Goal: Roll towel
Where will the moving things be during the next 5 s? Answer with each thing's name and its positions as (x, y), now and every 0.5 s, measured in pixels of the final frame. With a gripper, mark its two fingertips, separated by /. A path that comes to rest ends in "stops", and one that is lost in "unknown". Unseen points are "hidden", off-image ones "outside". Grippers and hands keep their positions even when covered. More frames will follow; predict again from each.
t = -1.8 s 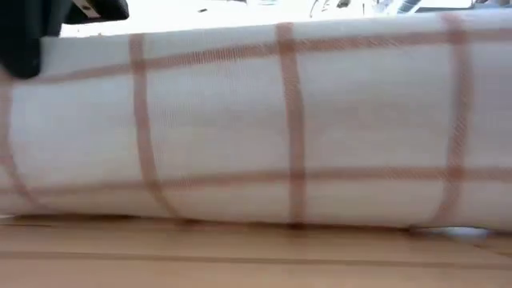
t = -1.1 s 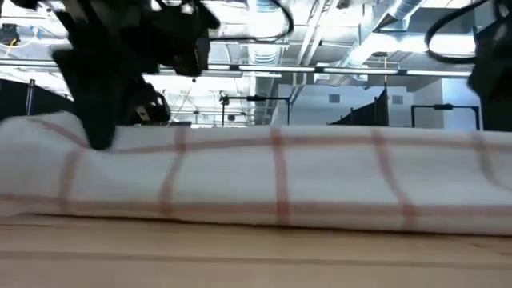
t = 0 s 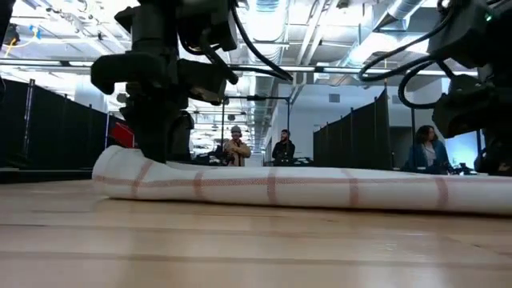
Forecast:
white towel with red checks: (312, 186) (317, 185) (318, 185) (319, 185) (320, 188) (320, 187) (320, 186) (320, 188) (304, 186) (290, 182) (290, 182)
left gripper: (158, 166)/(166, 166) (170, 162)/(183, 164) (169, 149)/(188, 152) (172, 123)/(189, 122) (148, 172)/(164, 164) (172, 129)/(180, 127) (176, 157)/(186, 155) (154, 182)/(164, 176) (141, 179)/(148, 175) (136, 149)/(141, 148) (140, 138)/(146, 137)
right gripper: (509, 184)/(496, 181) (491, 180)/(480, 178) (456, 156)/(442, 150) (478, 149)/(439, 118) outside (509, 136)/(492, 132) (510, 177)/(503, 172) outside (475, 191)/(460, 187) (425, 172)/(418, 171) (401, 137)/(395, 135)

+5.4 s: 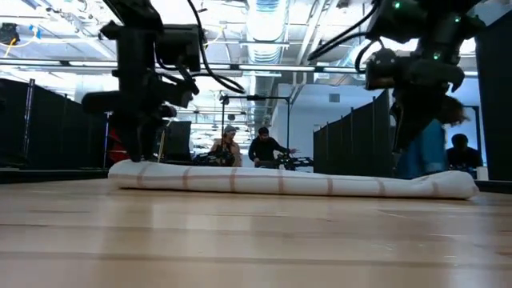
white towel with red checks: (290, 182) (292, 182) (287, 182) (282, 182) (277, 181) (271, 181) (260, 181) (242, 180) (244, 180) (251, 180) (259, 181)
left gripper: (136, 162)/(148, 162) (156, 163)/(167, 163) (152, 166)/(162, 166) (148, 169)/(156, 169) (148, 170)/(156, 170) (151, 170)/(159, 170) (142, 170)/(150, 170) (135, 160)/(151, 161) (137, 162)/(151, 162) (140, 168)/(150, 167) (143, 173)/(149, 172)
right gripper: (399, 153)/(394, 152) (384, 166)/(378, 164) (386, 167)/(380, 165) (387, 167)/(382, 165) (388, 167)/(383, 166) (388, 168)/(383, 166) (375, 185)/(370, 183) (368, 189)/(362, 187) (367, 188)/(361, 185) stops

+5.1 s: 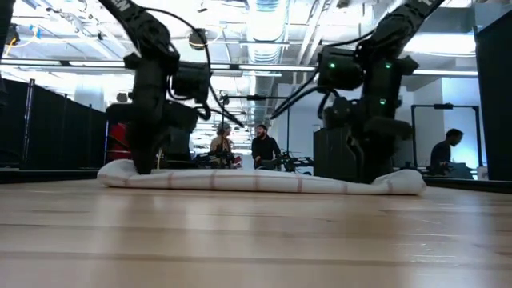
white towel with red checks: (260, 181) (267, 180) (267, 180) (274, 181) (274, 181) (277, 181) (287, 181) (292, 181) (293, 181) (299, 181) (305, 181)
left gripper: (143, 174)/(149, 173) (135, 158)/(141, 157) (146, 159)/(152, 158) (138, 168)/(145, 168) (135, 146)/(140, 145) (120, 160)/(126, 158) (145, 146)/(151, 144) (178, 133)/(183, 130) (191, 144)/(195, 141) (192, 152)/(197, 149) (192, 160)/(198, 156)
right gripper: (370, 184)/(362, 182) (389, 184)/(382, 182) (381, 180)/(375, 178) (393, 187)/(386, 184) (393, 185)/(386, 182) (402, 189)/(393, 185) (396, 175)/(388, 171) (381, 163)/(376, 161) (374, 162)/(369, 161) (371, 161)/(366, 159) (367, 159)/(363, 158)

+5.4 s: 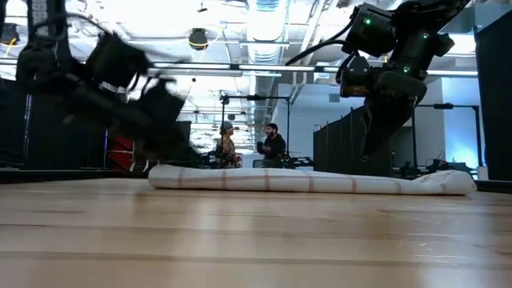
white towel with red checks: (310, 181) (316, 181) (318, 182) (315, 182) (307, 182) (298, 181) stops
left gripper: (192, 166)/(199, 162) (173, 172)/(181, 169) (179, 161)/(186, 157) (181, 169)/(187, 166) (163, 179)/(168, 177) (138, 177)/(144, 174) (190, 102)/(146, 96) (190, 101)/(147, 96) (201, 67)/(161, 79) (184, 89)/(140, 106) (177, 76)/(136, 100)
right gripper: (365, 158)/(360, 157) (363, 156)/(359, 155) (380, 164)/(375, 163) (392, 180)/(385, 178) (394, 186)/(386, 184) (396, 186)/(389, 184) (339, 127)/(334, 122) (318, 118)/(315, 116) (298, 78)/(331, 90) (322, 75)/(366, 105) (336, 63)/(374, 101)

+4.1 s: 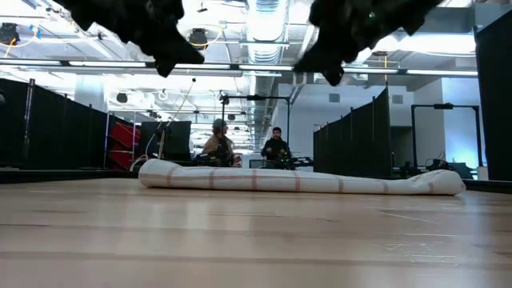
left gripper: (203, 61)/(164, 76) (179, 96)/(134, 114) (177, 71)/(136, 97) (162, 75)/(125, 102) (146, 79)/(114, 106) (131, 83)/(102, 111) (127, 86)/(97, 110) (122, 88)/(91, 109) (129, 80)/(94, 105) (129, 74)/(97, 103) (127, 74)/(98, 102)
right gripper: (294, 70)/(334, 85) (329, 76)/(374, 110) (338, 59)/(374, 99) (350, 65)/(379, 106) (363, 71)/(385, 113) (376, 78)/(390, 120) (388, 80)/(410, 119) (401, 83)/(430, 117) (399, 90)/(433, 118) (400, 98)/(432, 123) (400, 102)/(432, 126)

